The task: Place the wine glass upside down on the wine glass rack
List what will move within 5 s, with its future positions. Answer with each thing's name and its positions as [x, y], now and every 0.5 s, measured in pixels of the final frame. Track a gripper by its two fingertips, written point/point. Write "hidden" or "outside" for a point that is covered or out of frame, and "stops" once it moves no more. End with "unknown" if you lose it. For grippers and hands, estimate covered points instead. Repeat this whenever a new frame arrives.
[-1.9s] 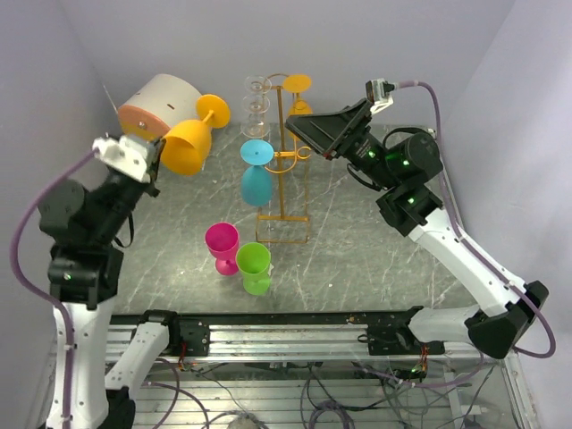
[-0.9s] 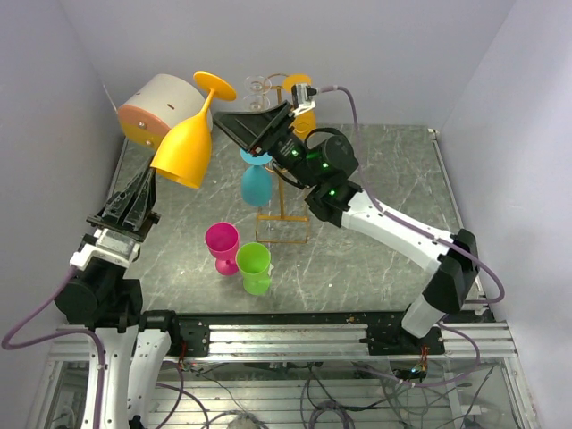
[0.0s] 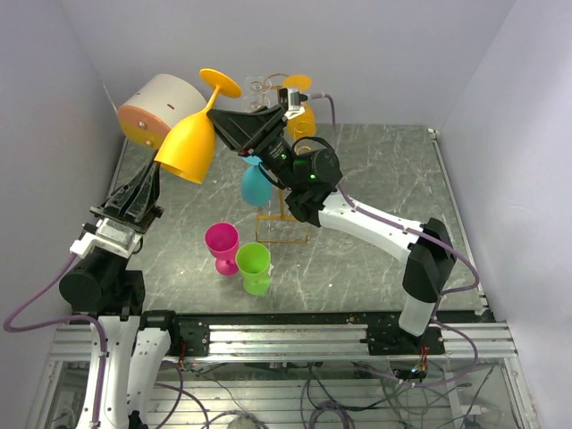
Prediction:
orange wine glass: [193, 133] [195, 131] [197, 133] [202, 130] [217, 121] [264, 110] [335, 117] [351, 127] [335, 131] [327, 126] [319, 124]
robot's left gripper: [157, 150]/[157, 150] [159, 150]/[159, 150] [162, 152]/[162, 152] [165, 151]/[165, 151] [153, 145]/[186, 167] [148, 152]/[183, 174] [158, 163]/[185, 174] [169, 185]/[191, 193] [167, 196]/[189, 202] [175, 202]/[193, 206] [186, 211]/[201, 214]
robot's right gripper: [208, 112]/[203, 113] [208, 109]/[205, 110] [208, 110]/[204, 110] [212, 106]/[211, 106] [219, 100]/[219, 99] [284, 81]/[285, 80] [362, 90]/[364, 90] [357, 105]/[359, 105] [331, 114]/[332, 113] [325, 110]/[326, 109] [313, 111]/[315, 110]

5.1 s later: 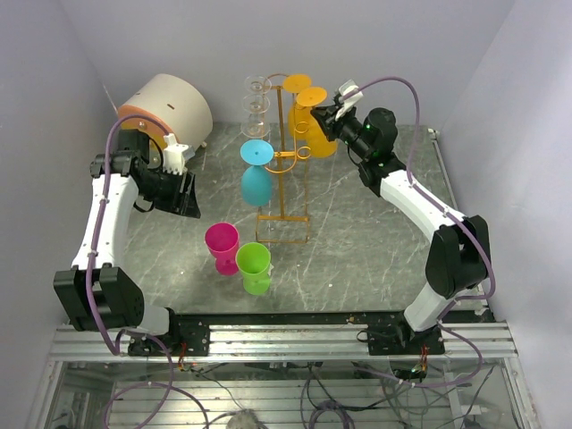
orange wine glass: [317, 124] [312, 126] [305, 127] stops
pink wine glass: [223, 248] [223, 248] [223, 248] [223, 248] [223, 248] [223, 247] [213, 235] [177, 158] [172, 118] [168, 123] [174, 133]
robot's left gripper: [186, 211]/[201, 215] [187, 213]/[202, 216] [188, 214]/[203, 218] [194, 216]/[208, 222] [198, 219]/[211, 226] [207, 228]/[216, 234] [204, 229]/[204, 229] [150, 139]/[150, 139] [149, 123]/[149, 123] [131, 143]/[131, 143] [141, 151]/[141, 151]
robot's right gripper: [313, 110]/[314, 109] [308, 114]/[309, 113] [300, 115]/[301, 114] [298, 129]/[313, 116] [314, 141]/[334, 126] [335, 153]/[360, 143] [361, 146]/[391, 140] [357, 123]/[384, 107] [297, 118]/[293, 113] [243, 111]/[238, 107] [201, 112]/[193, 107]

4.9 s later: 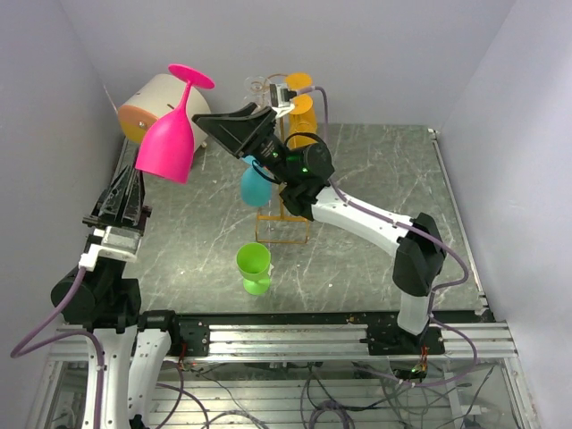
pink wine glass: [172, 131] [177, 135] [177, 134] [175, 135] [176, 128] [311, 82] [359, 126] [341, 150] [326, 155] [332, 155] [346, 155]
robot's left gripper: [138, 148]/[138, 148] [143, 151]/[143, 151] [143, 151]/[143, 151] [142, 152]/[142, 152] [120, 143]/[168, 162] [127, 142]/[172, 159] [188, 200]/[210, 217] [214, 228]/[229, 252] [218, 218]/[240, 236] [225, 227]/[243, 243] [233, 235]/[244, 247]
robot's right gripper: [199, 118]/[194, 115] [195, 114]/[185, 109] [185, 113]/[179, 110] [184, 108]/[183, 107] [191, 95]/[191, 95] [330, 49]/[331, 49] [371, 105]/[373, 105] [338, 134]/[340, 133] [317, 141]/[318, 139] [324, 143]/[325, 141] [340, 141]/[341, 140]

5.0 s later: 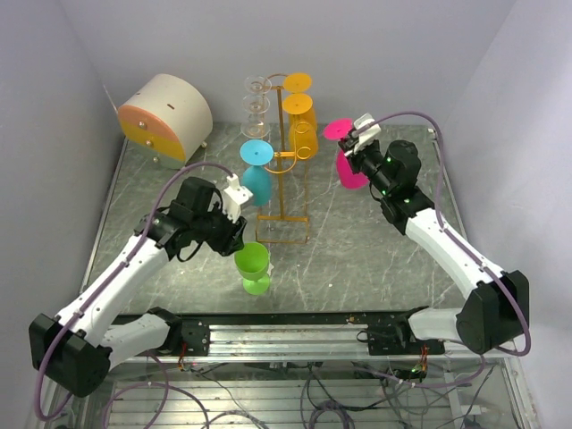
pink wine glass: [348, 155] [354, 140] [333, 139] [322, 146] [317, 142] [318, 143] [318, 147] [313, 147] [302, 150] stops
green wine glass: [253, 267] [248, 266] [241, 251] [230, 238] [225, 236] [227, 233] [226, 232] [228, 232] [227, 223] [229, 218] [237, 205]
robot's left gripper: [235, 237]/[244, 246] [242, 246]/[243, 248] [234, 233]/[234, 233] [224, 220]/[224, 220] [220, 218]/[220, 218] [222, 214]/[222, 214] [222, 214]/[222, 214] [223, 214]/[223, 214] [222, 203]/[222, 203] [217, 203]/[217, 203] [217, 184]/[217, 184]
robot's right gripper: [342, 140]/[343, 139] [350, 125]/[351, 124] [326, 126]/[327, 124] [312, 132]/[313, 131] [307, 131]/[308, 129] [308, 131]/[309, 130] [309, 136]/[310, 134] [305, 136]/[306, 134] [304, 144]/[316, 127] [326, 155]/[348, 135] [342, 154]/[362, 141]

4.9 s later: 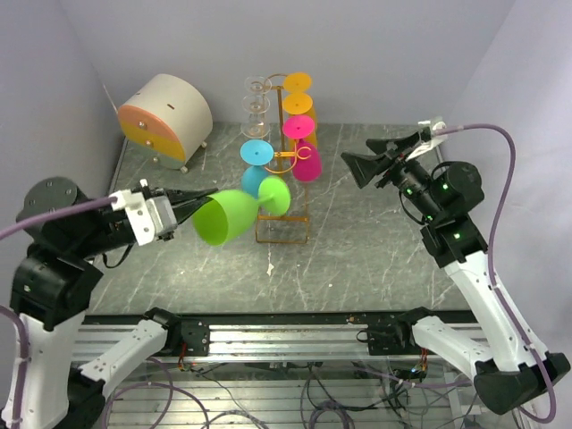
green wine glass: [238, 211] [229, 152] [224, 149] [223, 151] [221, 152] [221, 152] [273, 130] [321, 137] [338, 171] [327, 173] [321, 167]
robot's left gripper: [218, 190]/[218, 190] [200, 151]/[200, 151] [198, 163]/[198, 163] [195, 168]/[195, 168] [195, 169]/[195, 169] [193, 169]/[193, 169] [168, 136]/[195, 155] [161, 132]/[200, 156] [179, 171]/[209, 183] [160, 190]/[191, 200] [161, 195]/[192, 204]
robot's right gripper: [344, 152]/[366, 140] [340, 156]/[339, 149] [264, 132]/[257, 127] [234, 125]/[225, 120] [230, 128]/[221, 123] [228, 122]/[227, 121] [230, 99]/[230, 98] [349, 92]/[351, 91] [337, 167]/[338, 166] [315, 163]/[317, 162] [312, 153]/[313, 152]

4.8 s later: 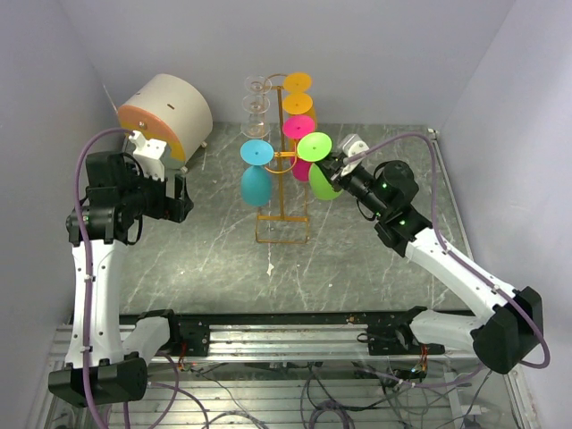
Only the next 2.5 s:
green wine glass: [322, 167] [320, 168] [315, 169] [310, 171] [306, 173] [301, 175]
robot's left gripper: [161, 195]/[192, 204] [162, 197]/[192, 205] [163, 197]/[194, 206] [166, 197]/[195, 207] [159, 197]/[189, 203] [140, 195]/[173, 195]
robot's right gripper: [313, 154]/[315, 153] [311, 154]/[312, 153] [306, 157]/[308, 155] [296, 168]/[312, 149] [314, 174]/[343, 152] [393, 188]/[419, 207]

